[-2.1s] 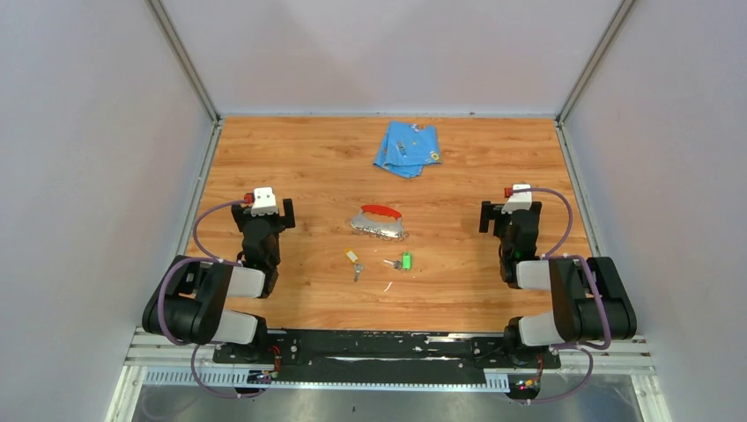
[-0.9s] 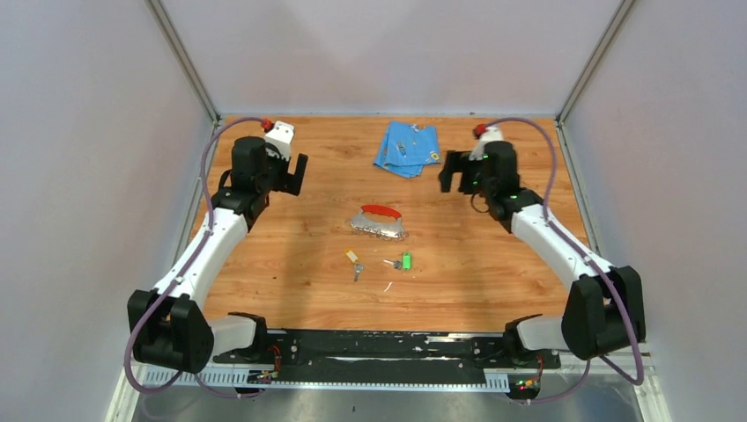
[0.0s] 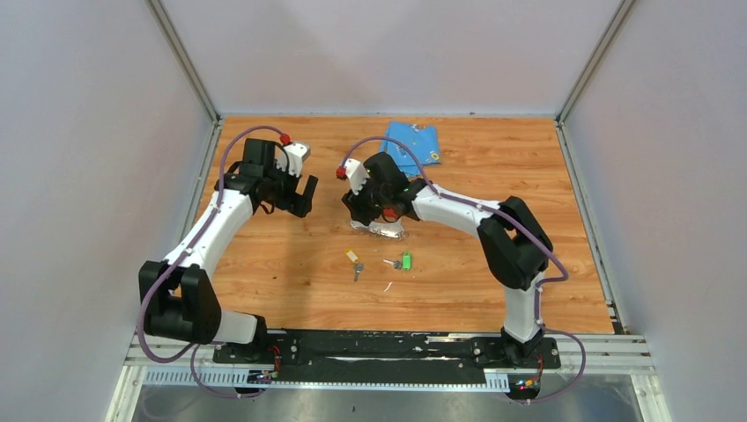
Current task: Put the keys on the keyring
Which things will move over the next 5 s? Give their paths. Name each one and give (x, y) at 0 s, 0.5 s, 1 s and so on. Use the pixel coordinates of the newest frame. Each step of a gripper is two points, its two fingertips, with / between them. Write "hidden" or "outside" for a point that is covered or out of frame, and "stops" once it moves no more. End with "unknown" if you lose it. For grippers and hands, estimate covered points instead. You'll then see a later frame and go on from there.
metal keyring holder with red handle: (378, 222) (378, 222) (378, 222) (378, 222) (378, 222) (378, 222) (378, 222) (372, 224) (349, 220) (328, 235) (324, 253)
robot's left gripper: (281, 195)/(310, 208) (275, 193)/(304, 203) (272, 194)/(301, 203) (278, 198)/(304, 209) (284, 202)/(308, 215) (283, 203)/(307, 216) (282, 204)/(306, 216) (282, 203)/(306, 216) (291, 197)/(308, 220) (310, 206)/(316, 227) (318, 213)/(322, 234)
robot's right gripper: (353, 218)/(360, 206) (345, 223)/(350, 213) (347, 222)/(348, 218) (345, 214)/(345, 214) (341, 214)/(344, 205) (343, 226)/(347, 215) (345, 226)/(347, 220) (343, 220)/(343, 220) (337, 203)/(337, 203) (336, 203)/(336, 203) (333, 231)/(333, 231)

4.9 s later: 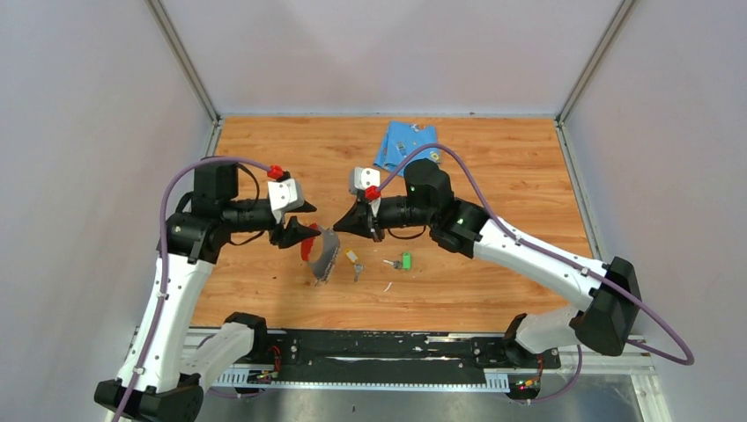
metal keyring holder with red handle: (321, 253) (338, 254) (351, 248) (326, 259) (340, 260) (342, 261) (337, 256) (339, 260) (341, 266) (345, 260) (347, 257)
robot's left gripper: (317, 210)/(321, 232) (323, 227)/(325, 241) (326, 230)/(327, 242) (328, 237)/(328, 237) (327, 246)/(327, 246) (328, 252)/(328, 252) (326, 252)/(326, 252) (327, 253)/(327, 253) (328, 252)/(328, 252) (328, 251)/(328, 251) (328, 246)/(326, 257)
robot's right gripper: (333, 228)/(333, 228) (332, 234)/(332, 234) (329, 233)/(329, 233) (328, 233)/(328, 233) (346, 243)/(345, 222) (350, 253)/(349, 237) (349, 251)/(347, 237) (341, 258)/(339, 245) (333, 259)/(332, 247) (330, 252)/(330, 252) (334, 248)/(334, 248)

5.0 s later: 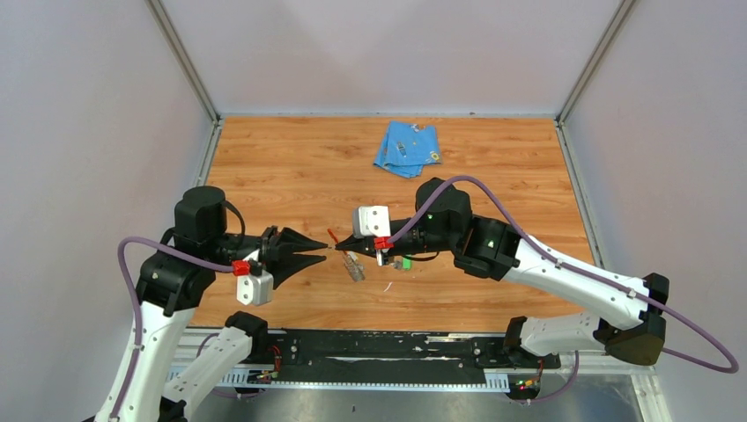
metal keyring holder with red handle: (347, 256) (345, 259) (343, 260) (342, 260) (341, 260) (339, 266) (331, 275) (329, 277) (331, 271) (330, 275) (328, 277)
robot's left gripper: (328, 247)/(327, 257) (331, 247)/(329, 258) (332, 250)/(331, 254) (333, 251)/(333, 251) (332, 253)/(332, 253) (330, 255)/(330, 255) (328, 259)/(328, 259) stops
robot's right gripper: (334, 248)/(334, 248) (334, 247)/(334, 247) (331, 250)/(331, 250) (331, 252)/(330, 249) (363, 240)/(361, 216) (369, 238)/(366, 219) (376, 250)/(384, 238) (354, 267)/(359, 257) stops

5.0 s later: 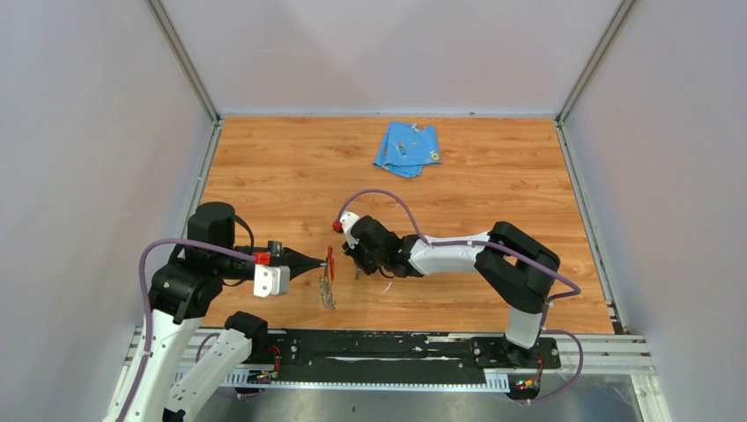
key with yellow tag: (355, 265) (357, 262) (366, 260) (366, 265) (354, 274) (345, 274) (342, 274) stops
robot's right gripper: (356, 262)/(358, 259) (356, 257)/(356, 257) (366, 255)/(366, 255) (363, 265)/(363, 265) (351, 270)/(351, 270) (345, 272)/(345, 272) (342, 273)/(342, 273) (339, 271)/(339, 271) (338, 273)/(338, 273) (333, 275)/(333, 275) (329, 269)/(329, 269)

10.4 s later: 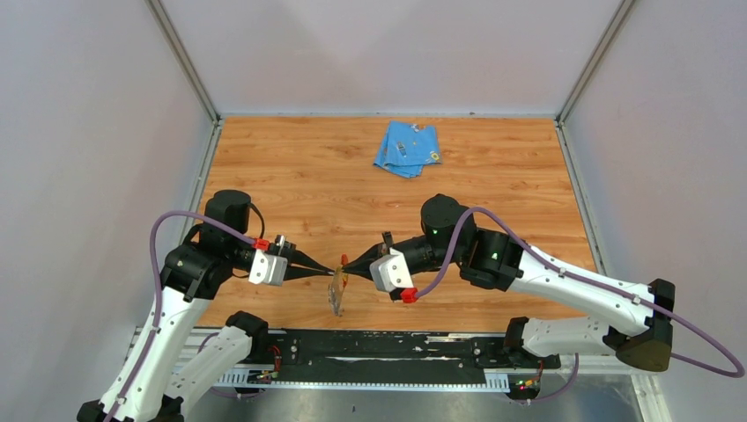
metal keyring holder with red handle: (338, 286) (338, 286) (338, 286) (338, 286) (338, 286) (339, 286) (342, 288) (346, 291) stops
key with yellow tag: (342, 275) (341, 276) (341, 277) (342, 279) (342, 280) (345, 276) (348, 279) (351, 287) stops
robot's left gripper: (334, 273)/(334, 273) (335, 274)/(335, 274) (335, 274)/(335, 274) (335, 274)/(335, 274) (336, 275)/(336, 275) (336, 275)/(336, 275) (339, 285)/(339, 285) (343, 282)/(343, 282) stops
robot's right gripper: (342, 269)/(342, 269) (339, 269)/(339, 269) (339, 273)/(339, 273) (337, 273)/(337, 273) (334, 271)/(334, 271) (341, 268)/(341, 268) (351, 276)/(351, 276) (356, 283)/(356, 283) (352, 285)/(352, 285) stops

